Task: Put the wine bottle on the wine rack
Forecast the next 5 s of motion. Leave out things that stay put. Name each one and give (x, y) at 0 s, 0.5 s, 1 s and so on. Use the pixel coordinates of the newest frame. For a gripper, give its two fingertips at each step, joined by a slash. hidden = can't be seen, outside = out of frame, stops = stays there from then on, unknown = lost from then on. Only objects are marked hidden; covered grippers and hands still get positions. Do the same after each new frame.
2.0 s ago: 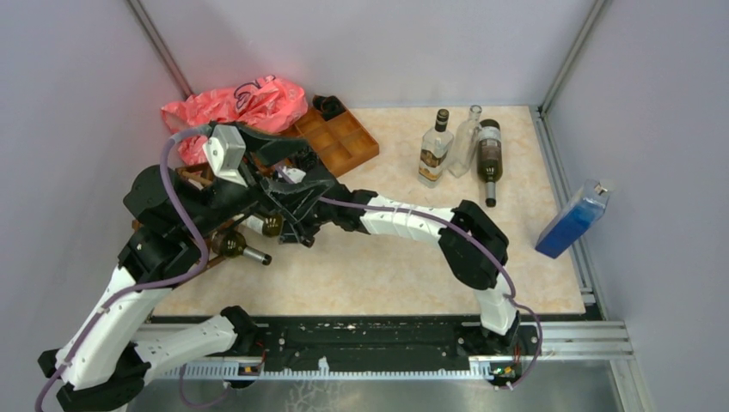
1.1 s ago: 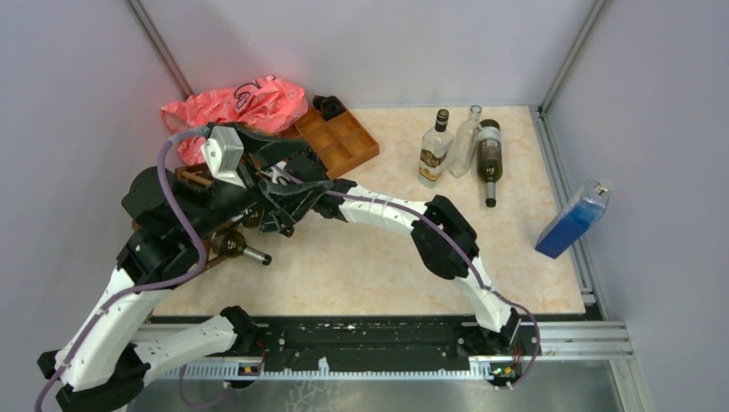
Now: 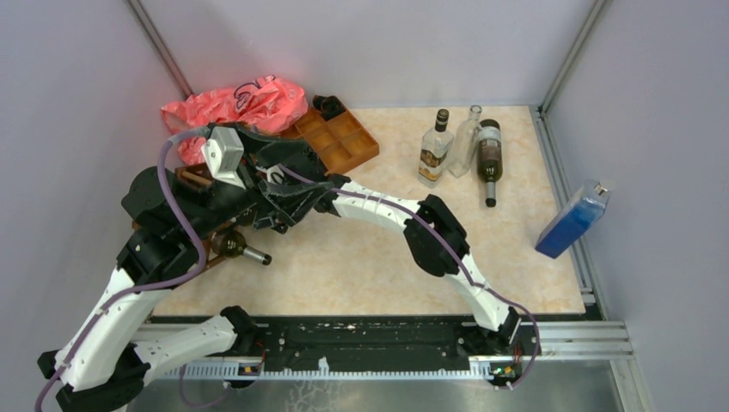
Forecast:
dark green wine bottle: (231, 208) (224, 204) (219, 201) stops
robot's left gripper: (308, 143)/(332, 181) (308, 145)/(332, 183) (316, 154)/(337, 191) (319, 120)/(338, 143) (331, 69)/(352, 61) (338, 55)/(360, 53) (332, 139)/(355, 162) (327, 159)/(348, 183) (362, 161)/(384, 182) (400, 158)/(420, 174) (413, 146)/(435, 161)
robot's right gripper: (253, 229)/(258, 226) (246, 226)/(254, 222) (246, 221)/(262, 210) (297, 227)/(313, 207) (345, 223)/(366, 199) (351, 213)/(374, 193) (384, 212)/(413, 192) (415, 190)/(448, 181) (434, 176)/(463, 174) (435, 207)/(461, 207) (444, 204)/(470, 206)

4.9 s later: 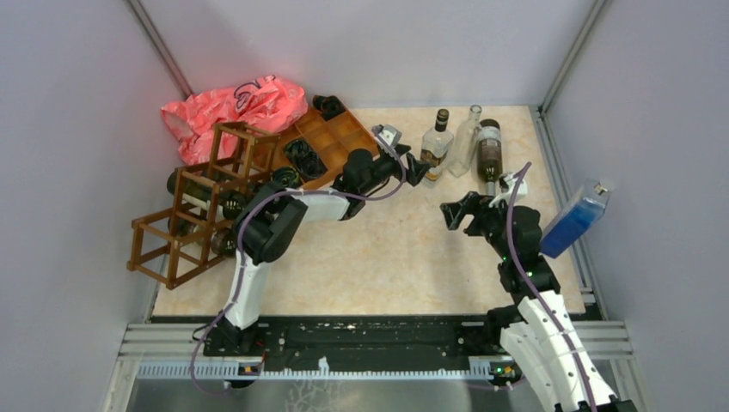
clear bottle with gold label: (434, 150) (434, 150) (418, 169) (402, 189) (381, 211) (357, 236) (350, 250) (355, 252) stops
robot's left gripper: (411, 148)/(432, 163) (425, 141)/(447, 157) (429, 145)/(446, 159) (409, 172)/(420, 190) (372, 215)/(379, 236) (349, 232)/(352, 256) (359, 238)/(359, 262) (368, 242)/(367, 266) (369, 242)/(369, 266) stops
robot's right gripper: (444, 204)/(469, 205) (448, 201)/(474, 204) (449, 201)/(475, 204) (441, 208)/(466, 206) (424, 217)/(444, 205) (409, 237)/(424, 223) (390, 239)/(404, 227) (381, 240)/(392, 234) (385, 241)/(390, 237) (386, 246)/(392, 243) (390, 251)/(394, 249)

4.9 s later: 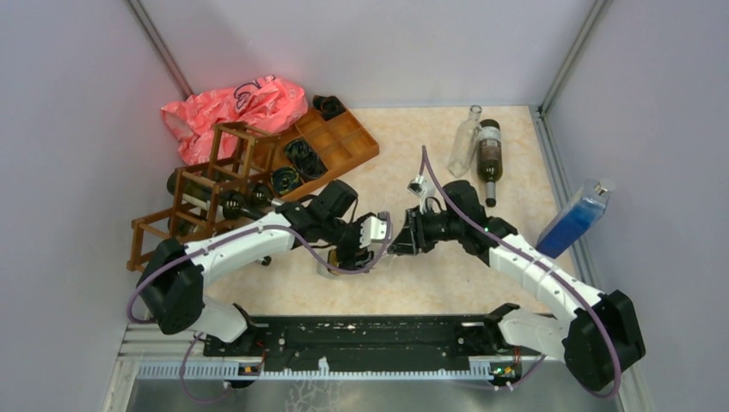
clear bottle with gold label: (355, 256) (363, 261) (366, 266) (368, 271) (371, 263) (371, 263) (365, 264) (358, 265) stops
robot's left gripper: (370, 245)/(369, 269) (366, 238)/(365, 272) (364, 223)/(366, 259) (357, 214)/(367, 250) (370, 241)/(378, 275) (366, 254)/(370, 284) (365, 253)/(367, 278) (347, 251)/(342, 276) (346, 252)/(339, 277) (356, 249)/(347, 273) (358, 249)/(349, 273)
robot's right gripper: (389, 249)/(393, 247) (397, 253)/(402, 252) (402, 254)/(406, 254) (402, 247)/(405, 247) (407, 242)/(410, 244) (407, 242)/(411, 244) (407, 247)/(411, 249) (400, 261)/(416, 257) (399, 276)/(413, 271) (390, 286)/(401, 282) (388, 285)/(393, 283)

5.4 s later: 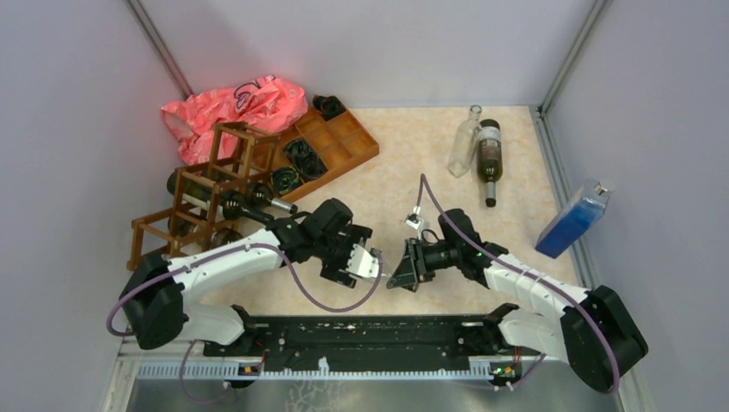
clear bottle with gold label: (361, 271) (356, 270) (352, 268) (352, 257) (348, 236) (338, 215) (321, 186) (309, 173) (301, 169) (295, 169) (289, 165)
robot's left gripper: (359, 240)/(349, 272) (354, 221)/(355, 259) (349, 204)/(362, 243) (342, 204)/(358, 240) (330, 179)/(354, 214) (319, 177)/(345, 210) (313, 180)/(341, 212) stops
robot's right gripper: (387, 284)/(391, 284) (387, 282)/(390, 283) (384, 275)/(387, 275) (381, 265)/(384, 266) (374, 247)/(377, 248) (366, 230)/(369, 232) (347, 200)/(350, 202) (336, 187)/(338, 190) (331, 184)/(333, 186) (324, 187)/(327, 189) (321, 181)/(324, 183)

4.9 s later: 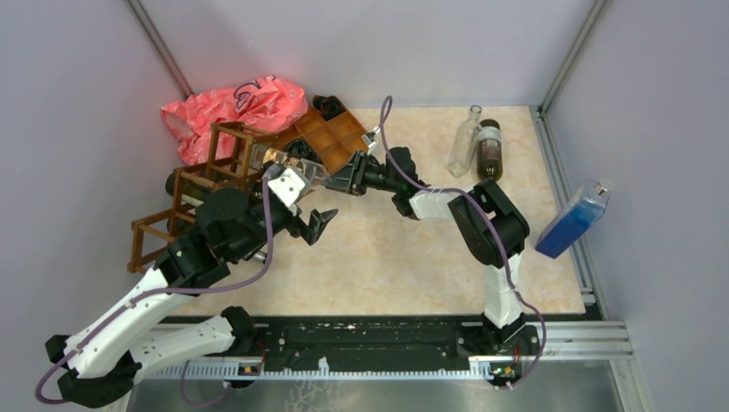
clear bottle with gold label: (292, 166) (281, 161) (271, 157) (263, 155) (258, 154) stops
robot's left gripper: (308, 178)/(337, 209) (308, 178)/(337, 209) (309, 178)/(338, 209) (310, 177)/(338, 209) (311, 177)/(339, 209) (311, 178)/(339, 210) (311, 179)/(339, 211) (320, 190)/(344, 224) (331, 198)/(349, 233) (346, 203)/(362, 234) (350, 214)/(365, 242)
robot's right gripper: (321, 182)/(324, 185) (312, 180)/(315, 182) (298, 172)/(301, 173) (291, 172)/(294, 173) (284, 170)/(288, 171) (275, 167)/(279, 168) (273, 166)/(280, 168) (281, 176)/(299, 177) (317, 206)/(335, 197) (364, 214)/(388, 203) (396, 212)/(426, 205)

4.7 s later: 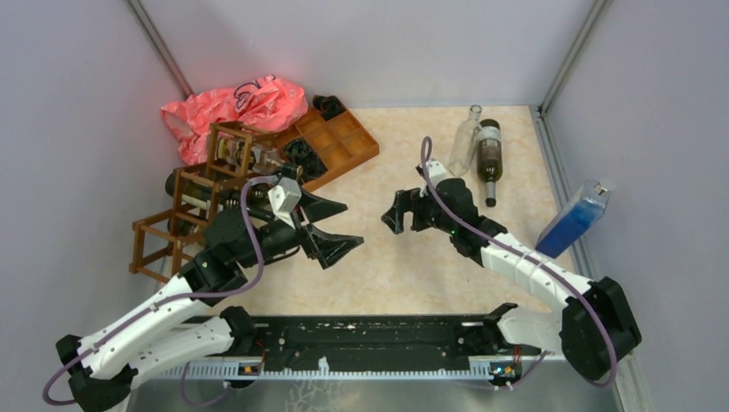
robot's left gripper: (347, 207)/(363, 237) (352, 214)/(368, 242) (355, 216)/(371, 243) (357, 217)/(373, 245) (357, 218)/(372, 247) (366, 207)/(379, 237) (365, 209)/(375, 238) (366, 209)/(376, 236) (368, 207)/(377, 234) (365, 208)/(373, 236) (362, 212)/(370, 240)
robot's right gripper: (383, 217)/(409, 208) (408, 211)/(440, 206) (423, 214)/(456, 213) (466, 165)/(509, 171) (517, 132)/(562, 145) (579, 168)/(626, 197) (576, 195)/(617, 224) (581, 209)/(616, 239) (574, 203)/(606, 231) (574, 197)/(601, 215) (567, 202)/(590, 216)

